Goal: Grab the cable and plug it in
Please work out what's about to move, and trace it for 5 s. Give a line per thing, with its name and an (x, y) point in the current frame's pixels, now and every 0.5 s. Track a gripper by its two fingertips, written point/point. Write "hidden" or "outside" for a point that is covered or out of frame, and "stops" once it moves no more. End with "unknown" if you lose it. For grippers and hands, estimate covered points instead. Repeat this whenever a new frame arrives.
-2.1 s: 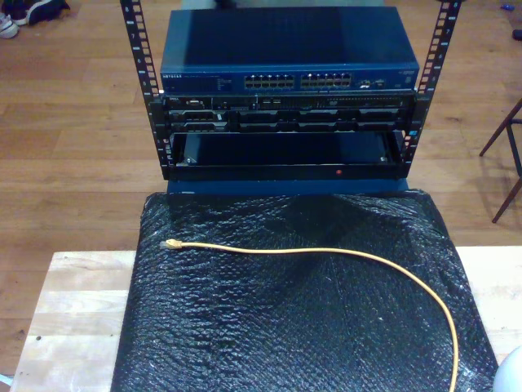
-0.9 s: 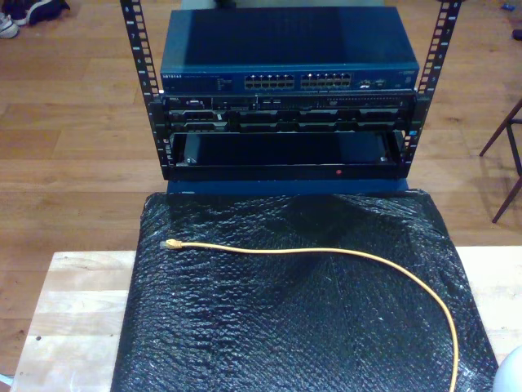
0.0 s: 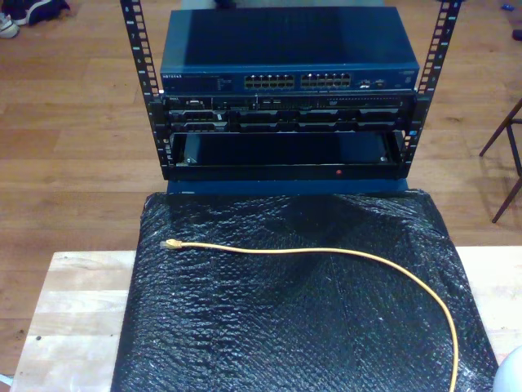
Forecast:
left gripper: outside outside outside outside outside outside outside (38, 389)/(0, 390) (41, 386)/(1, 390) (51, 377)/(3, 390) (60, 372)/(10, 390)
right gripper: outside outside outside outside outside outside outside outside (443, 161)/(442, 210) (351, 151)/(351, 199) (273, 159)/(274, 205)

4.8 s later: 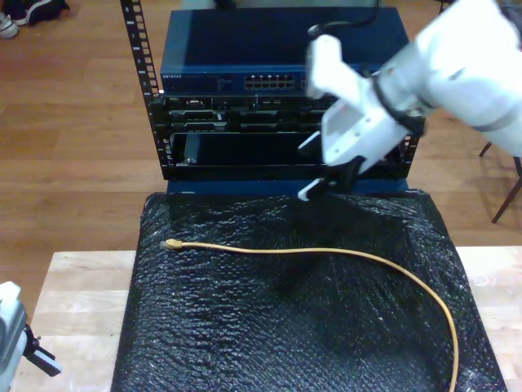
yellow ethernet cable: (357, 254) (357, 254) (357, 254) (357, 254) (357, 254) (357, 254) (357, 254) (357, 255) (360, 254) (375, 254) (397, 255)
left gripper: (59, 372)/(8, 390) (62, 372)/(12, 390) (63, 373)/(12, 390) (63, 374)/(13, 390) (63, 374)/(13, 390) (64, 374)/(13, 390) (64, 374)/(13, 390) (64, 374)/(13, 390) (64, 374)/(14, 390) (85, 356)/(45, 386) (120, 327)/(96, 377)
right gripper: (299, 149)/(300, 196) (236, 178)/(236, 222) (192, 219)/(191, 250) (188, 226)/(186, 253) (183, 233)/(181, 256) (179, 239)/(177, 257) (177, 241)/(175, 252) (175, 239)/(174, 249) (178, 233)/(177, 243) (203, 224)/(202, 235) (240, 216)/(239, 228)

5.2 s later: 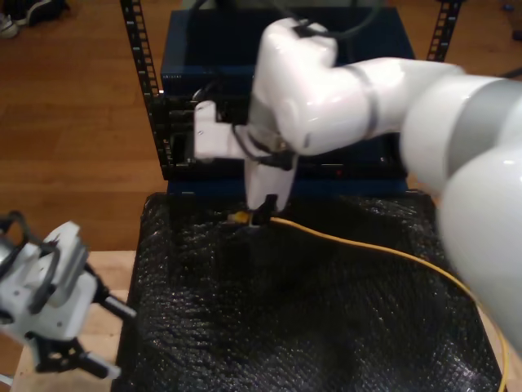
yellow ethernet cable: (406, 256) (423, 265) (423, 273) (423, 278) (420, 280) stops
left gripper: (134, 315)/(117, 373) (193, 278)/(179, 332) (223, 242)/(215, 296) (247, 211)/(241, 266) (257, 196)/(252, 250) (266, 198)/(262, 245) (273, 203)/(269, 243) (276, 202)/(273, 236) (279, 202)/(275, 231) (279, 206)/(276, 229) (279, 209)/(276, 227)
right gripper: (255, 213)/(254, 225) (277, 212)/(281, 225) (281, 216)/(284, 232) (287, 222)/(290, 237) (287, 221)/(290, 237) stops

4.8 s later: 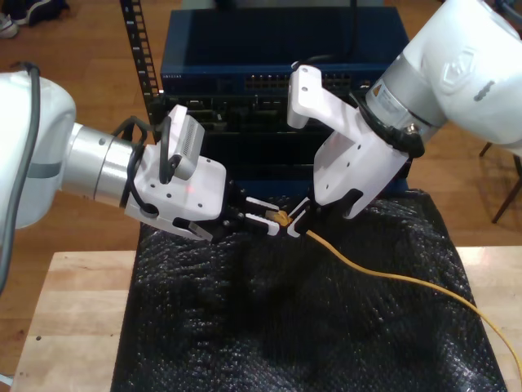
yellow ethernet cable: (418, 281) (418, 281) (418, 281) (420, 286) (410, 284) (407, 280) (409, 276) (405, 269) (403, 266) (401, 263) (400, 261)
left gripper: (279, 208)/(277, 229) (278, 211)/(276, 225) (279, 211)/(276, 226) (284, 216)/(280, 231) (262, 205)/(259, 219) (260, 196)/(257, 209) (263, 193)/(261, 206) (257, 187)/(256, 198) (251, 182)/(249, 192) (244, 178)/(242, 187) (237, 173)/(235, 182)
right gripper: (288, 217)/(290, 234) (288, 217)/(290, 234) (292, 198)/(298, 241) (296, 190)/(308, 245) (300, 173)/(319, 239) (310, 150)/(324, 222) (308, 140)/(321, 214) (291, 135)/(306, 218) (274, 138)/(291, 219) (257, 143)/(276, 219) (240, 148)/(260, 220)

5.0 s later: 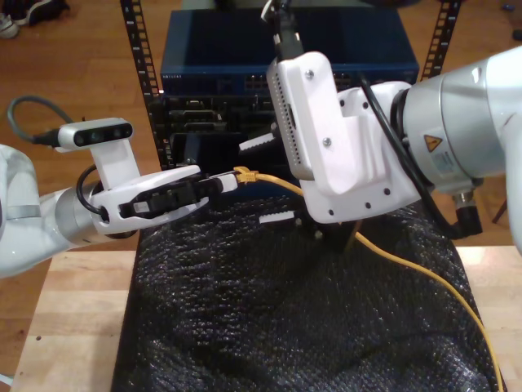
yellow ethernet cable: (400, 261) (399, 261) (398, 262) (400, 249) (400, 247) (400, 248) (401, 247) (402, 245) (401, 245) (409, 237) (432, 221)
left gripper: (237, 173)/(235, 182) (236, 173)/(233, 183) (237, 174)/(234, 184) (240, 175)/(237, 185) (239, 176)/(237, 185) (239, 176)/(237, 185) (239, 176)/(236, 185) (238, 176)/(236, 185) (242, 179)/(229, 186) (252, 179)/(215, 185) (250, 161)/(209, 171)
right gripper: (240, 148)/(260, 220) (239, 154)/(253, 207) (237, 158)/(246, 200) (239, 155)/(245, 189) (240, 158)/(246, 188) (241, 158)/(247, 186) (242, 161)/(247, 186) (243, 164)/(248, 186) (243, 165)/(247, 186) (261, 143)/(263, 163) (307, 110)/(306, 129)

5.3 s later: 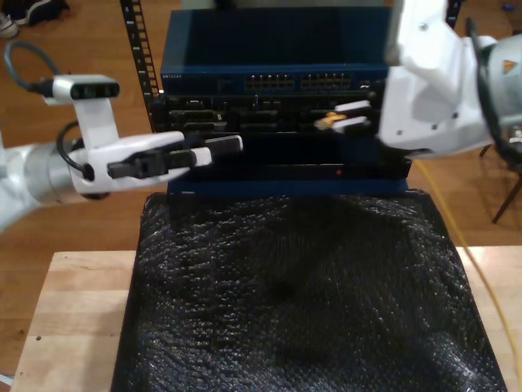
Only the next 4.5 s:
yellow ethernet cable: (449, 214) (475, 223) (482, 222) (476, 216) (475, 219) (475, 220) (475, 225) (476, 231) stops
left gripper: (241, 144)/(209, 156) (188, 148)/(165, 171) (107, 176)/(84, 205) (28, 212)/(0, 241) outside outside outside outside outside outside
right gripper: (335, 109)/(334, 126) (380, 134)/(378, 151) (399, 154)/(398, 170) (401, 168)/(399, 183) (400, 172)/(397, 187) (400, 174)/(397, 189) (399, 179)/(397, 193) (398, 185)/(397, 199) stops

